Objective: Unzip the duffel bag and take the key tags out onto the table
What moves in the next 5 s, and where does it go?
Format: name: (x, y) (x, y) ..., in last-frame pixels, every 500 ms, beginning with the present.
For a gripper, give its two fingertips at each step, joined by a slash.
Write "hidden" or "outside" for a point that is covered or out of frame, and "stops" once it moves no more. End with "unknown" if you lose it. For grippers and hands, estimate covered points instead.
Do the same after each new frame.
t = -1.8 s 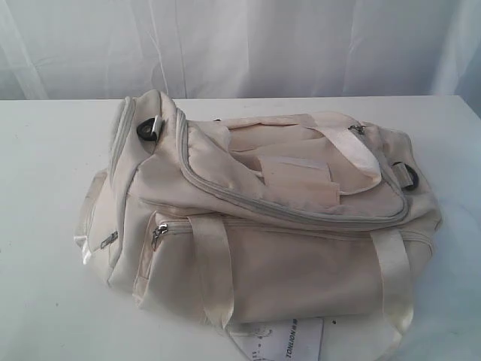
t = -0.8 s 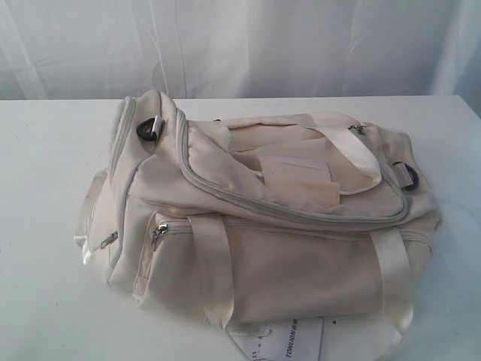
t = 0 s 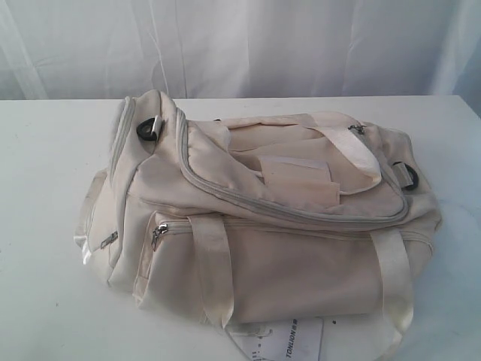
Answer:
robot's left gripper: outside outside outside outside (64, 189)/(66, 190) (92, 181)/(93, 182) stops
robot's right gripper: outside outside outside (462, 110)/(462, 110) (398, 158)/(433, 155) (387, 191)/(426, 191) (391, 186)/(408, 186) (377, 98)/(418, 100) (339, 127)/(372, 133) (339, 135)/(351, 139) (345, 118)/(349, 119)

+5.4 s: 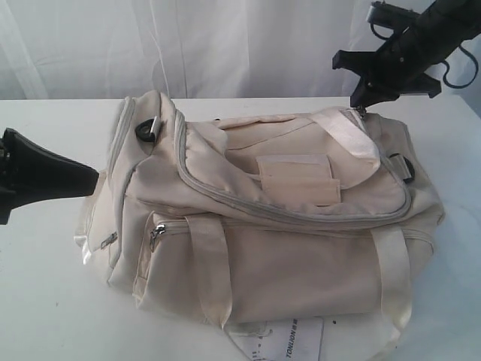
robot's right gripper: (351, 106)/(353, 107) (357, 107)/(360, 107) (362, 106)/(365, 106) (365, 103)/(367, 104) (332, 108)/(346, 112) (341, 111)/(370, 112) (345, 121)/(374, 119) (341, 127)/(361, 126) (341, 121)/(361, 121) (348, 98)/(369, 98) (353, 122)/(374, 122)

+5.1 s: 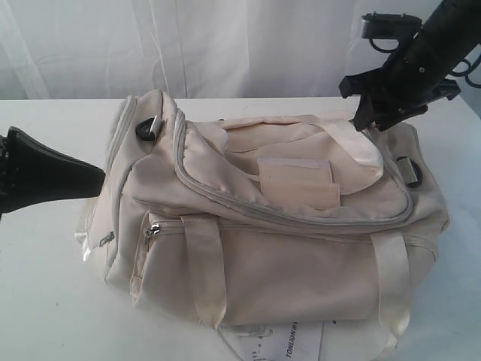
robot's left gripper: (103, 183)/(104, 184) (104, 166)/(106, 167) (180, 103)/(181, 102) (297, 128)/(299, 128) (302, 151)/(330, 142) (267, 164)/(289, 162) (265, 157)/(287, 156) stops
robot's right gripper: (353, 127)/(375, 128) (361, 136)/(383, 136) (378, 155)/(400, 153) (403, 145)/(426, 142) (408, 142)/(449, 136) (373, 170)/(411, 167) (366, 168)/(400, 167) (367, 163)/(390, 164) (369, 165)/(386, 166) (359, 165)/(375, 165) (367, 167)/(374, 167)

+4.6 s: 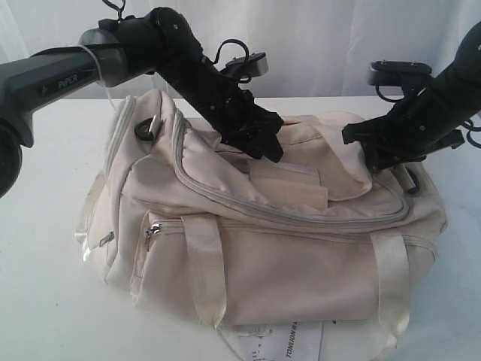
robot's left gripper: (263, 158)/(286, 157) (263, 158)/(286, 157) (263, 158)/(286, 157) (263, 157)/(286, 157) (263, 157)/(286, 157) (324, 134)/(359, 125) (322, 141)/(357, 131) (336, 125)/(338, 124) (288, 121)/(329, 141) (314, 134)/(327, 144) (312, 130)/(314, 132)
robot's right gripper: (359, 165)/(374, 166) (368, 167)/(375, 167) (375, 166)/(376, 166) (400, 162)/(401, 162) (428, 172)/(429, 172) (429, 173)/(430, 173) (425, 173)/(426, 172) (423, 171)/(424, 171) (421, 171)/(422, 171) stops

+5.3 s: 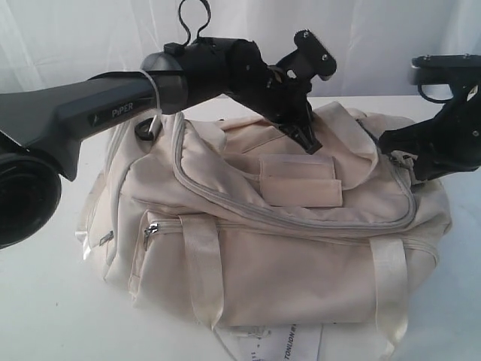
robot's left gripper: (308, 119)/(310, 121) (304, 114)/(306, 115) (299, 111)/(301, 112) (296, 93)/(298, 95) (284, 101)/(293, 108) (316, 117)/(329, 147) (350, 117)/(357, 153) (345, 102)/(356, 136) (350, 121)/(361, 146) (356, 130)/(357, 132) (356, 131)/(357, 133)
robot's right gripper: (421, 177)/(422, 177) (431, 202)/(431, 202) (434, 217)/(435, 217) (443, 212)/(444, 212) (445, 218)/(446, 218) (446, 207)/(447, 207) (447, 189)/(448, 189) (447, 189)/(448, 189) (447, 188)/(448, 188) (451, 199)/(452, 199) (450, 225)/(451, 226)

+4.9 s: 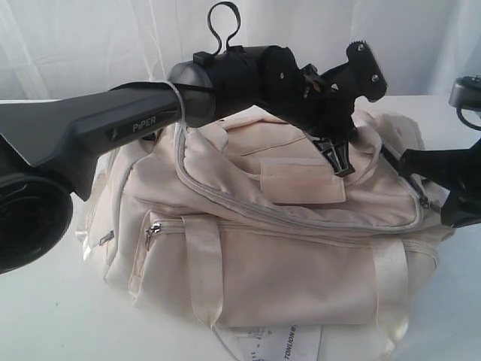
robot's left gripper: (356, 131)/(357, 133) (348, 143)/(349, 145) (303, 136)/(319, 157) (344, 144)/(346, 145) (401, 216)/(413, 220) (428, 223)/(479, 242) (450, 222)/(457, 225) (430, 219)/(477, 237) (443, 228)/(447, 230) (452, 241)/(456, 243) (432, 225)/(477, 257)
robot's right gripper: (449, 222)/(450, 222) (448, 210)/(449, 210) (412, 202)/(465, 203) (440, 121)/(469, 120) (392, 147)/(428, 152) (390, 155)/(426, 160) (390, 155)/(426, 160) (390, 157)/(426, 162) stops

